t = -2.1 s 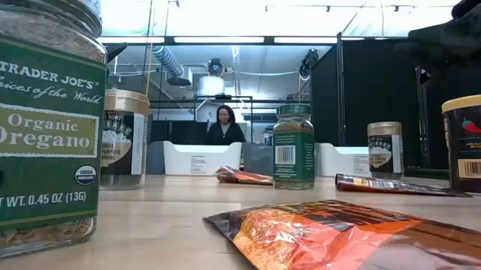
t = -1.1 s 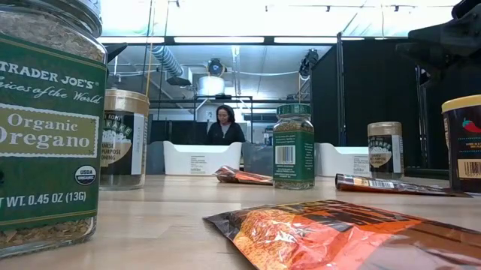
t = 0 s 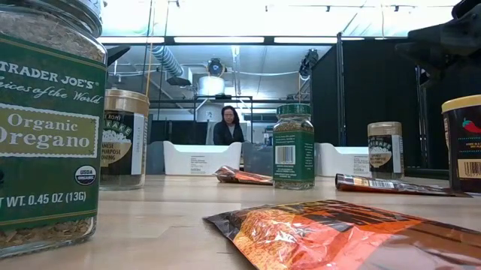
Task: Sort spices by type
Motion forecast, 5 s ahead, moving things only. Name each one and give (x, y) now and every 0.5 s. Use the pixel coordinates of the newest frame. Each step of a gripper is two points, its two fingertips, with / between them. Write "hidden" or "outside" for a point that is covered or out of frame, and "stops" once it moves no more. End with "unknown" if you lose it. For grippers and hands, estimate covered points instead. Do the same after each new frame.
robot's left gripper: (130, 47)/(107, 7) (125, 33)/outside outside outside outside outside outside outside outside outside outside
robot's right gripper: (409, 35)/(397, 47) outside/(397, 16) outside outside (453, 5)/(445, 20) (432, 44)/(427, 51) (407, 96)/(402, 93) (381, 106)/(381, 105) (393, 68)/(402, 74) (390, 79)/(405, 93) (410, 95)/(421, 113)

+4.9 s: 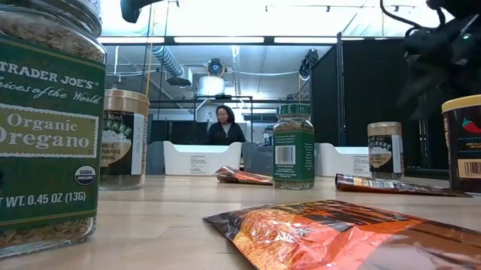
furikake jar with tan lid: (386, 151) (386, 151) (386, 151) (386, 151) (386, 151) (385, 151) (385, 151) (384, 151) (384, 151) (384, 151) (377, 142)
robot's left gripper: outside outside outside (174, 2)/outside (177, 16)/outside (178, 17)/outside (178, 17)/outside (179, 14)/outside stops
robot's right gripper: (402, 104)/(416, 119) (445, 120)/(454, 131) (409, 84)/(423, 94) (413, 110)/(417, 109) (405, 124)/(435, 124) (392, 139)/(422, 134) (383, 131)/(411, 132) (371, 106)/(396, 111) (367, 116)/(390, 121) (374, 140)/(392, 139) (377, 141)/(390, 140)

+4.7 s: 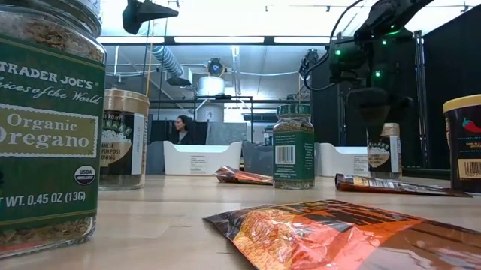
furikake jar with tan lid: (384, 151) (373, 136) (362, 121) (341, 113) (333, 128) (332, 136) (331, 137) (331, 140) (333, 148) (331, 153) (331, 153)
robot's right gripper: (375, 142)/(392, 140) (377, 141)/(390, 140) (352, 108)/(366, 111) (336, 102)/(351, 105) (325, 120)/(338, 120) (323, 127)/(336, 128) (324, 127)/(337, 128) (323, 129)/(336, 130) (326, 138)/(340, 139) (324, 139)/(338, 139) (322, 115)/(335, 117)

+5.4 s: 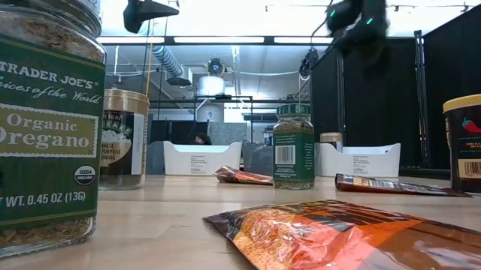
spice jar with green label: (294, 147) (294, 147) (294, 147) (294, 147) (294, 147) (295, 147) (295, 143) (292, 126) (267, 101) (267, 115) (267, 128)
robot's right gripper: (373, 75)/(381, 83) (338, 67)/(343, 83) (306, 70)/(304, 91) (298, 96)/(296, 115) (290, 119)/(290, 131) (288, 121)/(290, 130) (290, 122)/(292, 128) (285, 102)/(290, 110) (264, 83)/(272, 87) (271, 96)/(278, 98) (260, 107)/(267, 109)

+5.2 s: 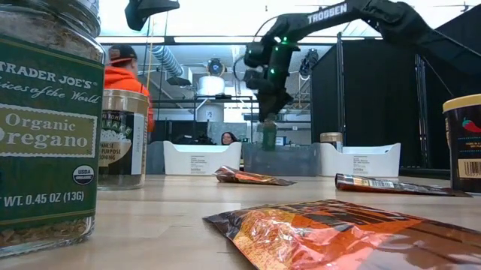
spice jar with green label: (267, 133) (264, 142) (261, 151) (257, 153) stops
robot's left gripper: (180, 5)/outside (180, 5)/outside (180, 5)/outside (180, 5)/outside (180, 5)/outside (180, 5)/outside outside outside stops
robot's right gripper: (264, 121)/(271, 122) (259, 127)/(265, 128) (258, 135)/(266, 136) (253, 137)/(265, 138) (254, 96)/(262, 101) (222, 28)/(224, 39) (148, 73)/(157, 79) (122, 97)/(135, 100) (124, 108)/(138, 111) (121, 115)/(135, 117) (120, 124)/(133, 126)

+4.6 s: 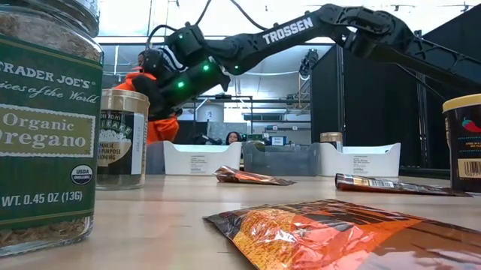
spice jar with green label: hidden hidden hidden (140, 138) (196, 113) (252, 89) (268, 108) (274, 113) (276, 125) (277, 138) (277, 151)
robot's right gripper: (120, 115)/(135, 118) (120, 125)/(133, 127) (122, 126)/(132, 127) (135, 109)/(146, 113) (191, 78)/(198, 83) (243, 74)/(248, 79) (258, 92)/(262, 96) (268, 99)/(277, 102) (274, 106)/(285, 108) (271, 121)/(283, 123) (271, 134)/(284, 135)

